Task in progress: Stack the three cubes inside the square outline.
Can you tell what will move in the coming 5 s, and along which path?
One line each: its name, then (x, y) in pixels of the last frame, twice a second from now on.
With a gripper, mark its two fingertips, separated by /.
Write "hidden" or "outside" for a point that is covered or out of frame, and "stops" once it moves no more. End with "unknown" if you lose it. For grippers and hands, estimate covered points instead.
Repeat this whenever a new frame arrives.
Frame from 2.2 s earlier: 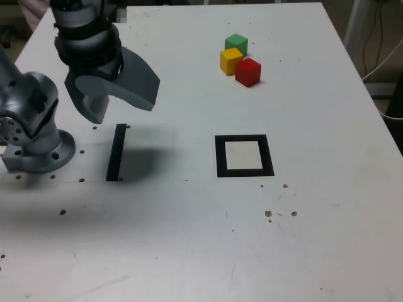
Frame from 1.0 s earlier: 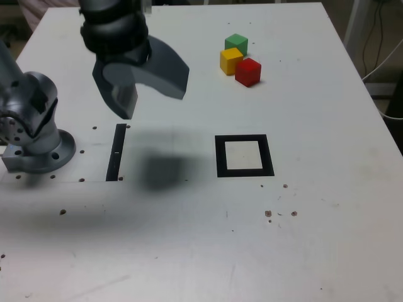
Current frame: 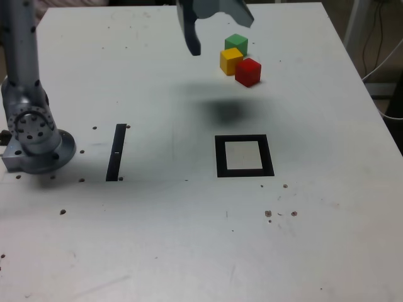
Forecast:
red cube: (248, 72) (248, 72) (248, 72) (248, 72) (248, 72) (246, 72) (245, 75) (244, 96) (242, 117) (241, 136) (244, 145)
gripper: (249, 42)/(199, 48) (254, 49)/(212, 58) (260, 55)/(224, 65) (261, 73)/(230, 80) (257, 79)/(233, 84) (253, 80)/(238, 84) (249, 80)/(237, 82) (242, 73)/(226, 75) (247, 110)/(229, 112) (250, 144)/(231, 145) (260, 155)/(233, 156)

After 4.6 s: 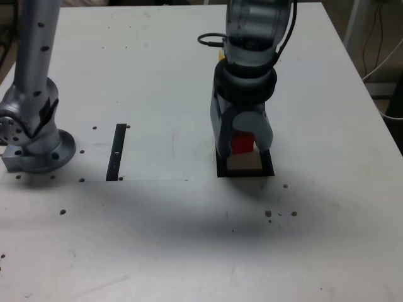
red cube: (241, 138) (244, 147) (247, 148) stops
yellow cube: (230, 62) (230, 62) (230, 62) (230, 62) (230, 62) (230, 62) (230, 62) (230, 62) (230, 62) (228, 60) (228, 51)
gripper: (250, 147)/(231, 147) (261, 156)/(233, 157) (283, 157)/(233, 159) (285, 134)/(232, 139) (279, 96)/(228, 98) (268, 55)/(222, 58) (255, 57)/(215, 58) (250, 67)/(217, 66) (238, 72)/(217, 71) (229, 70)/(218, 70) (229, 58)/(217, 57)

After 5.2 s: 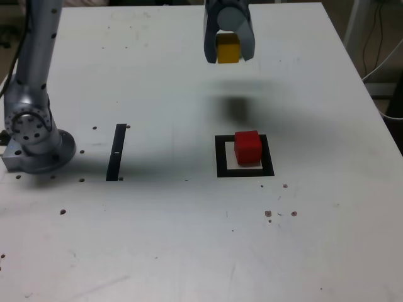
yellow cube: (228, 48) (232, 82) (239, 113) (250, 125) (253, 130) (252, 129) (255, 130) stops
gripper: (234, 60)/(220, 59) (237, 96)/(222, 94) (245, 126)/(229, 124) (255, 138)/(239, 137) (261, 141)/(242, 140) (268, 143)/(238, 139) (291, 145)/(239, 139) (287, 145)/(234, 138) (270, 127)/(218, 120) (252, 83)/(203, 78) (256, 37)/(212, 35)

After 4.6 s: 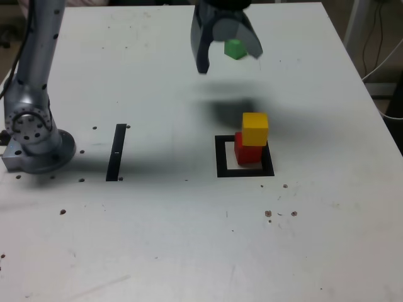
green cube: (236, 47) (236, 47) (236, 47) (236, 47) (236, 47) (235, 46) (233, 45) (229, 43) (234, 39) (231, 34) (225, 30)
gripper: (252, 70)/(204, 66) (253, 33)/(210, 30) (251, 39)/(210, 32) (252, 53)/(215, 36) (253, 59)/(221, 41) (246, 61)/(217, 44) (242, 58)/(220, 45) (236, 52)/(221, 44) (233, 42)/(228, 40) (240, 17)/(239, 17) (220, 18)/(220, 18)

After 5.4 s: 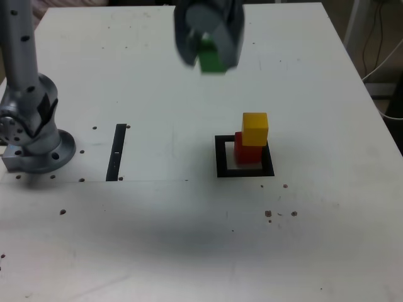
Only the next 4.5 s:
green cube: (213, 55) (232, 90) (246, 101) (248, 103) (250, 104) (251, 104) (253, 107) (255, 111) stops
gripper: (205, 55)/(205, 55) (221, 92)/(221, 92) (234, 103)/(234, 103) (236, 104)/(236, 104) (243, 108)/(237, 107) (252, 108)/(242, 107) (272, 114)/(237, 111) (280, 119)/(236, 114) (288, 113)/(230, 106) (269, 80)/(205, 74)

